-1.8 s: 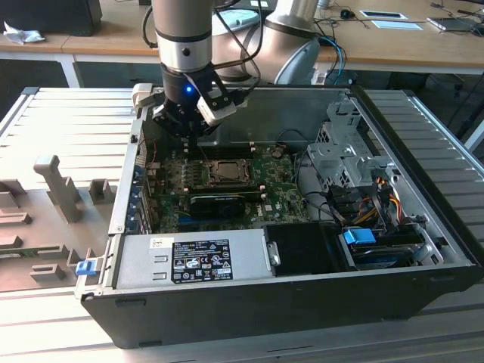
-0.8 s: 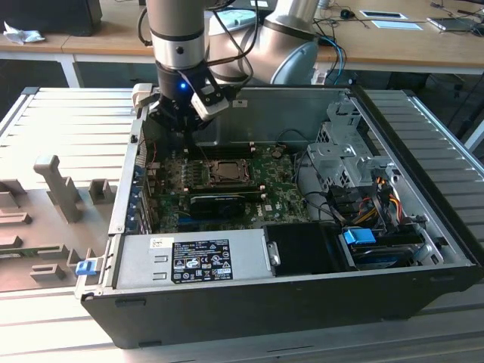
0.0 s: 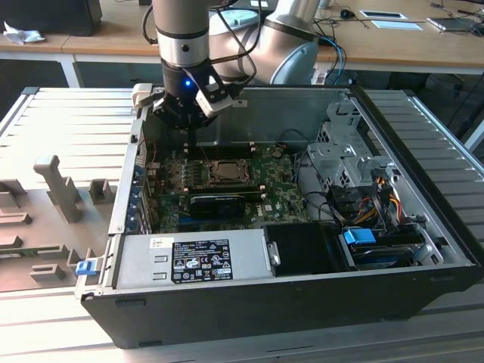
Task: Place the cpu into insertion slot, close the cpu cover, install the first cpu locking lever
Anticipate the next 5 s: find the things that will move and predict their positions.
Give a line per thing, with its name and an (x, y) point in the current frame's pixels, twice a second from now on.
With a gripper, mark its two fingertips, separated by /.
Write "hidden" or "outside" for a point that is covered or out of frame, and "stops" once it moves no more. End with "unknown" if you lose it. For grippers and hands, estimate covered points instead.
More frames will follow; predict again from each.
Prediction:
metal cpu locking lever: (204, 152) (204, 152) (205, 151) (206, 151) (207, 150) (208, 150) (209, 150) (215, 151) (225, 153) stops
gripper: (192, 152)/(192, 152) (195, 152)/(194, 152) (197, 152)/(197, 152) (199, 152)/(199, 152) (201, 152)/(201, 152) (203, 151)/(203, 151) (205, 151)/(205, 151) (207, 151)/(207, 151) (211, 151)/(211, 151) stops

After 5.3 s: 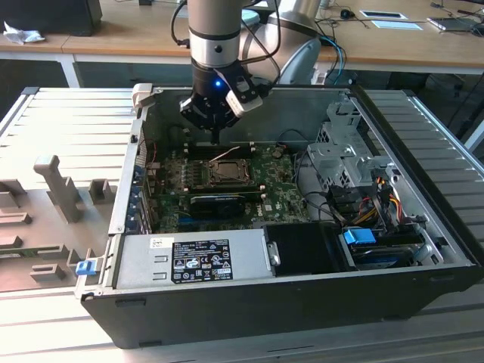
gripper: (217, 151)/(216, 151) (218, 151)/(218, 151) (218, 151)/(218, 151) (220, 150)/(220, 150) (222, 152)/(222, 152) (227, 157)/(227, 157) (228, 157)/(227, 157) (230, 157)/(230, 157) (232, 159)/(232, 159) (235, 161)/(234, 161) (236, 163)/(236, 163)

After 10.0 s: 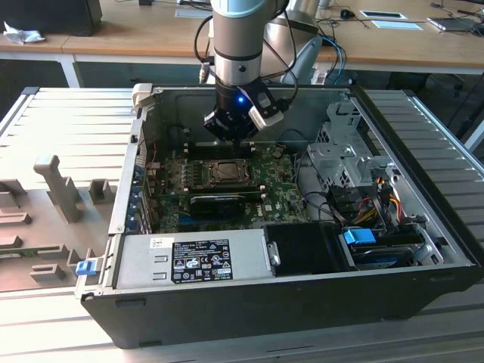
gripper: (237, 159)/(237, 159) (238, 157)/(237, 157) (238, 159)/(238, 159) (239, 165)/(239, 166) (240, 165)/(240, 165) (240, 167)/(240, 167) (241, 168)/(241, 168) (242, 176)/(241, 176) (242, 184)/(241, 184) (242, 189)/(241, 189) (242, 193)/(242, 193)

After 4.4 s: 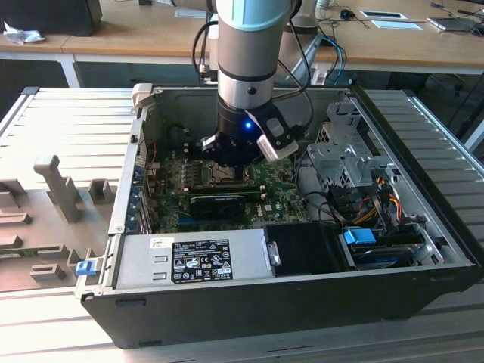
gripper: (242, 188)/(241, 188) (242, 192)/(242, 192) (242, 195)/(241, 195) (241, 192)/(240, 192) (239, 191)/(239, 191) (239, 191)/(238, 191) (239, 191)/(238, 191) (238, 191)/(238, 191) (234, 189)/(234, 189) (226, 186)/(226, 186) (224, 189)/(224, 189)

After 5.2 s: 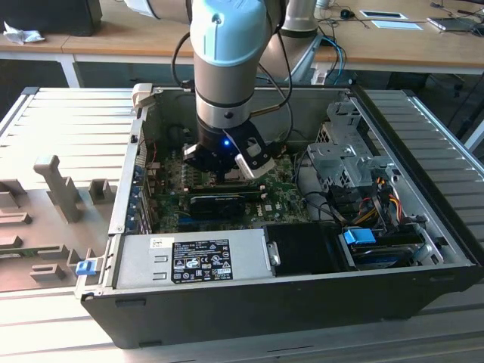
gripper: (224, 190)/(223, 190) (223, 190)/(223, 190) (223, 190)/(223, 190) (223, 190)/(223, 190) (223, 190)/(223, 190) (223, 190)/(223, 190) (222, 190)/(222, 190) (217, 192)/(216, 192) (214, 193)/(213, 193) stops

